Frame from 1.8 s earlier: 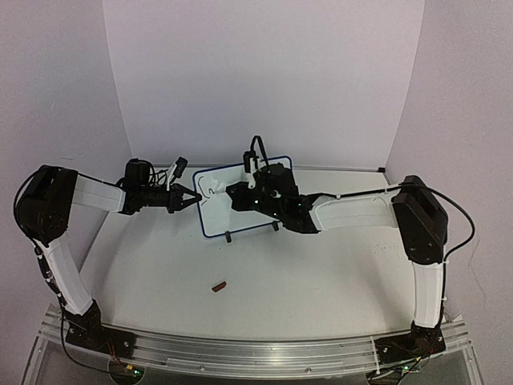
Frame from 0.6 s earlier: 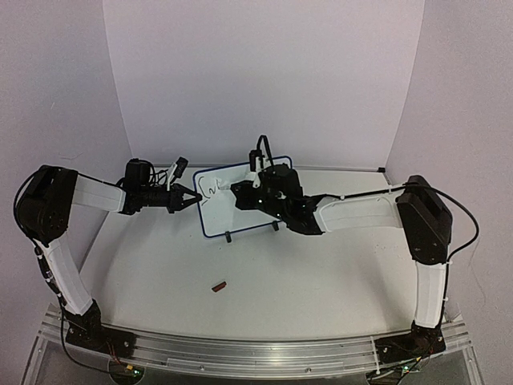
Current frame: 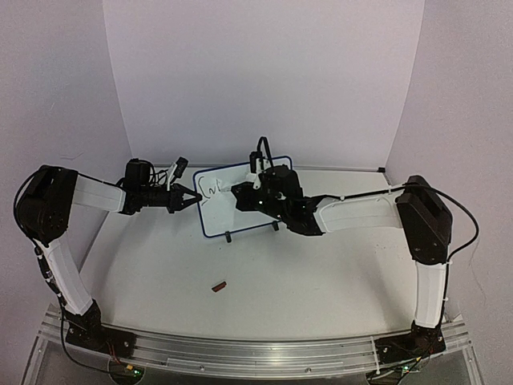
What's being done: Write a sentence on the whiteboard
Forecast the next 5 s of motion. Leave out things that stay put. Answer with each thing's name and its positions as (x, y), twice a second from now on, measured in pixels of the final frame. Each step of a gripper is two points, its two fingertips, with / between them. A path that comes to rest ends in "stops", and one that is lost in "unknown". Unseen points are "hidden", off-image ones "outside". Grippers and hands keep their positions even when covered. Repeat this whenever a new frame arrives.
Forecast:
white marker pen: (232, 188) (237, 183) (237, 178) (238, 180) (238, 186) (238, 189) (237, 182) stops
right gripper: (232, 187)/(232, 191) (237, 180)/(237, 185) (237, 176)/(237, 180) (237, 178)/(237, 183) (237, 183)/(237, 188) (237, 187)/(238, 191) (236, 179)/(236, 184) stops

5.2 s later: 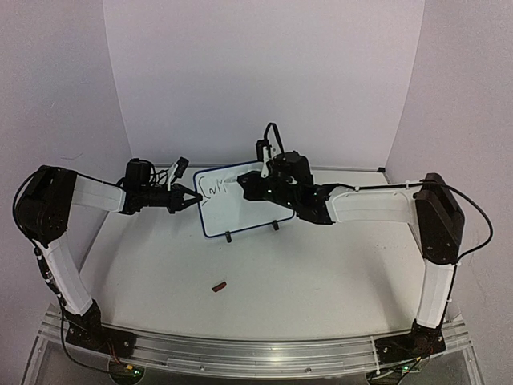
white marker pen: (237, 180) (240, 173) (242, 172) (244, 181) (244, 187) (244, 189) (250, 191) (249, 181) stops
right gripper: (237, 177)/(237, 181) (239, 170)/(239, 175) (242, 169)/(242, 174) (243, 178)/(243, 183) (243, 184)/(243, 189) (243, 187)/(243, 192) (249, 188)/(249, 193) (249, 179)/(249, 184) stops

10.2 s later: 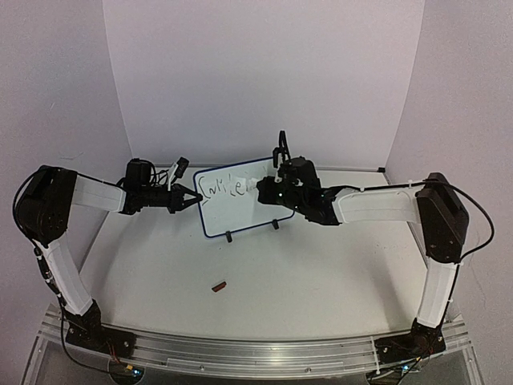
white marker pen: (257, 185) (259, 179) (268, 172) (267, 176) (266, 174) (267, 175) (268, 178) (269, 180) (271, 178) stops
right gripper: (256, 183)/(256, 188) (258, 176)/(258, 181) (268, 169)/(268, 174) (267, 172)/(267, 177) (266, 171)/(266, 175) (267, 172)/(267, 177) (268, 175)/(268, 180) (269, 178)/(269, 183) (271, 175)/(271, 180) stops

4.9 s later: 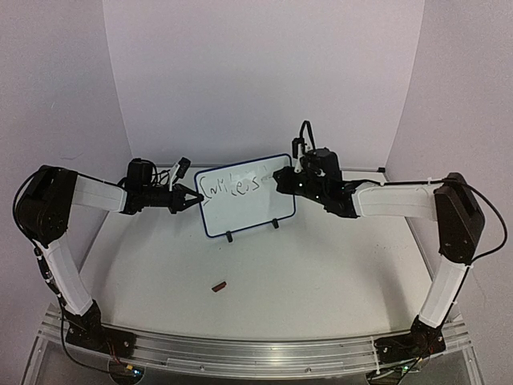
white marker pen: (273, 176) (271, 176) (275, 176) (276, 170) (274, 169) (273, 171) (273, 176) (273, 183) (277, 179) (280, 176) (284, 172)
right gripper: (273, 173)/(273, 178) (271, 173)/(271, 178) (275, 174)/(275, 179) (276, 168)/(276, 173) (274, 167)/(274, 171) (273, 168)/(273, 173) (273, 174)/(273, 179) (273, 180)/(273, 185) (276, 177)/(276, 182) (280, 174)/(280, 178) (284, 170)/(284, 175)

